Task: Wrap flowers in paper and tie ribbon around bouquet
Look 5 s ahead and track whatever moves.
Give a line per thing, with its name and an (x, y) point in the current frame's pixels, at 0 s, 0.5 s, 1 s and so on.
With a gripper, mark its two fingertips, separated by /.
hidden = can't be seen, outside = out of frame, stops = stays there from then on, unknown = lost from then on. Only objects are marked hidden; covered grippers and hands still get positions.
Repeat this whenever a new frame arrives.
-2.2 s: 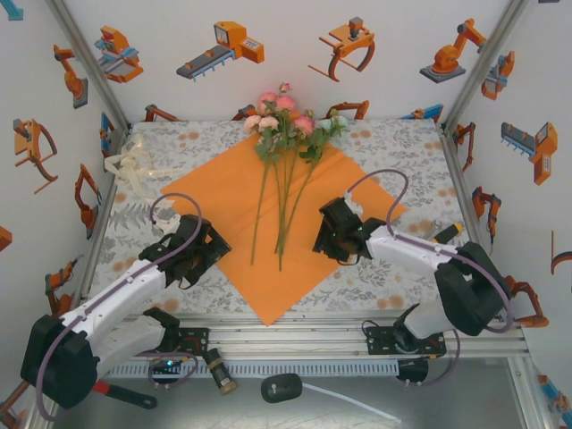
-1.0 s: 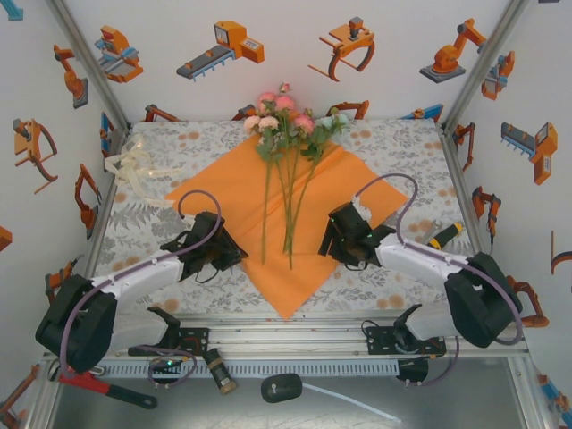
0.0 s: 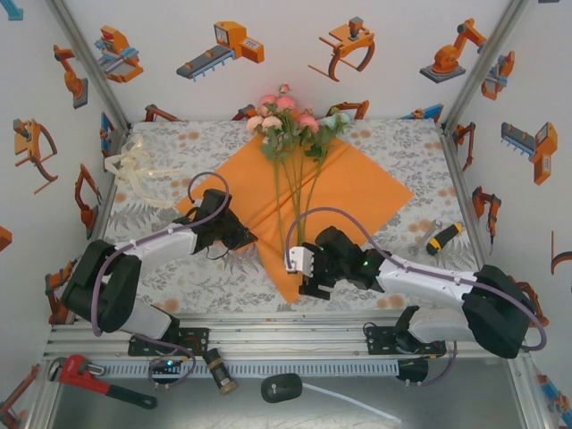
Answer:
orange wrapping paper: (295, 203) (295, 203) (291, 201) (293, 206) (294, 207) (293, 210) stops
peach flower stem: (275, 166) (275, 166) (274, 166) (273, 172) (275, 174) (275, 177) (274, 180) (272, 183) (272, 179) stops
pink multi-bloom flower stem: (287, 152) (287, 152) (286, 152) (287, 157) (288, 160) (288, 163) (287, 165) (285, 168) (285, 164) stops
pink single-bloom flower stem: (301, 164) (301, 164) (300, 165) (301, 171) (303, 173) stops
pale blue flower stem: (319, 165) (319, 165) (318, 167) (319, 173) (321, 174) (321, 177) (321, 180) (323, 181) (323, 176) stops
robot's left gripper: (246, 228)/(247, 227) (246, 228)/(247, 227) (234, 226)/(247, 216) (245, 240)/(266, 263) (262, 247)/(277, 276) (274, 265)/(274, 265) (271, 276)/(279, 292) (264, 252)/(282, 275) (269, 252)/(282, 265) (265, 244)/(281, 257) (261, 240)/(278, 251)
robot's right gripper: (297, 288)/(300, 263) (298, 289)/(298, 266) (295, 278)/(295, 278) (301, 280)/(301, 280) (305, 283)/(306, 276) (301, 282)/(303, 274) (305, 281)/(305, 281) (298, 249)/(298, 249) (298, 241)/(298, 239) (299, 232)/(309, 218) (312, 243)/(331, 239)

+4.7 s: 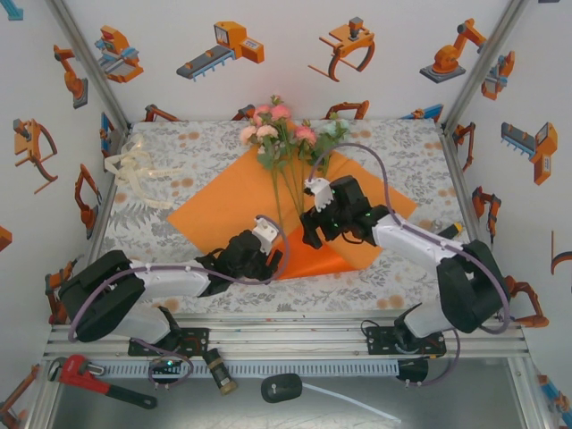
orange wrapping paper: (292, 213) (292, 213) (292, 213) (292, 213) (291, 211) (289, 204) stops
peach flower stem: (272, 178) (272, 178) (271, 178) (271, 178) (270, 178) (268, 171) stops
pale blue flower stem: (324, 175) (324, 175) (324, 175) (324, 176) (325, 175) (330, 167) (333, 163) stops
robot's left gripper: (264, 244)/(281, 256) (262, 241)/(277, 251) (270, 249)/(270, 249) (267, 252)/(267, 252) (262, 247)/(262, 247) (260, 242)/(260, 242) (246, 241)/(257, 244) (251, 221)/(269, 228) (266, 223)/(283, 230) stops
robot's right gripper: (300, 228)/(316, 216) (317, 249)/(327, 248) (321, 243)/(321, 243) (329, 249)/(329, 249) (322, 235)/(322, 235) (317, 222)/(317, 222) (323, 215)/(323, 215) (318, 208)/(321, 207) (321, 205)/(336, 203) (334, 198)/(349, 201) (337, 146)/(349, 151)

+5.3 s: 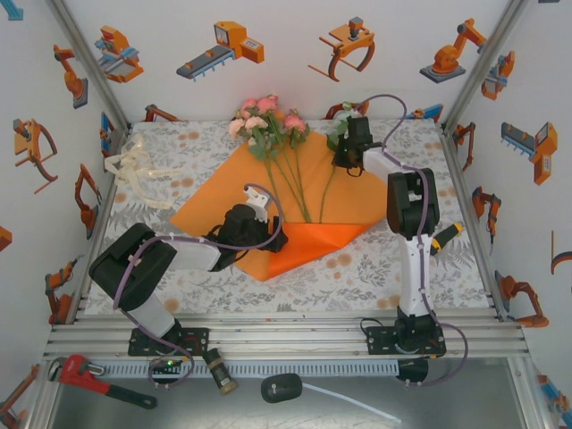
orange wrapping paper: (288, 201) (295, 213) (295, 213) (295, 213) (295, 213) (295, 213) (294, 212) (293, 209) (292, 204) (292, 199) (291, 198)
pale blue flower stem: (333, 164) (324, 164) (309, 164) (306, 156) (308, 163) stops
robot's left gripper: (271, 221)/(287, 227) (273, 219)/(289, 225) (273, 218)/(289, 224) (272, 218)/(288, 224) (268, 213)/(285, 220) (247, 226)/(265, 227) (239, 233)/(259, 235) (262, 247)/(278, 261) (282, 258)/(294, 282) (293, 258)/(293, 258) (287, 247)/(287, 247)
robot's right gripper: (337, 152)/(341, 153) (322, 149)/(323, 149) (308, 150)/(310, 151) (306, 140)/(310, 140) (327, 140)/(339, 143) (355, 234)/(370, 243) (338, 267)/(351, 275) (339, 258)/(339, 258) (335, 242)/(335, 242) (337, 214)/(355, 216) (327, 234)/(336, 215)

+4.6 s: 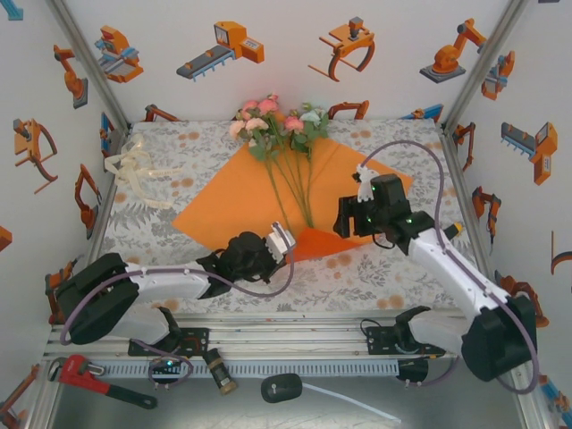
robot's left gripper: (293, 255)/(293, 255) (286, 246)/(286, 246) (286, 243)/(286, 243) (283, 238)/(283, 238) (277, 249)/(277, 249) (268, 238)/(276, 247) (267, 240)/(276, 249) (272, 242)/(272, 242) (275, 242)/(275, 242) (274, 240)/(274, 240) (265, 239)/(273, 245)
robot's right gripper: (337, 214)/(355, 211) (325, 232)/(333, 212) (321, 238)/(326, 217) (319, 234)/(319, 234) (319, 245)/(319, 245) (313, 227)/(313, 227) (313, 221)/(313, 220) (323, 222)/(337, 218) (331, 213)/(349, 211) (306, 252)/(318, 249) (302, 251)/(314, 249)

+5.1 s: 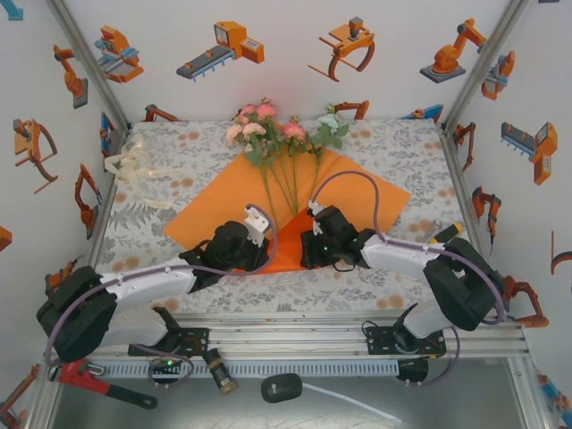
robot's left gripper: (265, 240)/(273, 247) (265, 234)/(275, 241) (275, 244)/(281, 248) (263, 251)/(269, 253) (252, 251)/(259, 252) (248, 252)/(255, 253) (226, 256)/(238, 255) (198, 242)/(215, 238) (148, 249)/(165, 233) (152, 227)/(168, 211) (171, 210)/(178, 200)
robot's right gripper: (301, 251)/(314, 248) (300, 250)/(313, 247) (298, 248)/(312, 244) (289, 224)/(303, 222) (294, 213)/(308, 213) (313, 252)/(328, 252) (343, 246)/(360, 248) (310, 226)/(327, 223) (293, 220)/(310, 212) (292, 216)/(309, 209) (289, 217)/(306, 210)

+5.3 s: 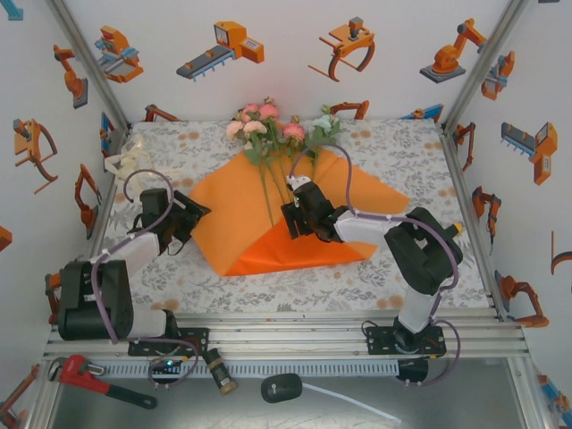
orange wrapping paper: (289, 210) (290, 210) (290, 209) (290, 208) (294, 203) (299, 198) (304, 197) (308, 197) (312, 198) stops
robot's left gripper: (187, 219)/(197, 204) (201, 229)/(203, 227) (202, 225)/(203, 224) (203, 230)/(203, 230) (210, 216)/(211, 214) (223, 191)/(223, 191) (233, 176)/(233, 176) (242, 170)/(242, 170) (264, 169)/(264, 169) (263, 174)/(271, 165) (231, 177)/(243, 169)
robot's right gripper: (289, 217)/(306, 211) (292, 214)/(309, 208) (273, 246)/(285, 238) (273, 246)/(287, 235) (273, 242)/(288, 232) (274, 239)/(286, 233) (276, 238)/(286, 233) (284, 244)/(295, 240) (282, 229)/(293, 226) (298, 227)/(298, 227) (303, 230)/(307, 231)

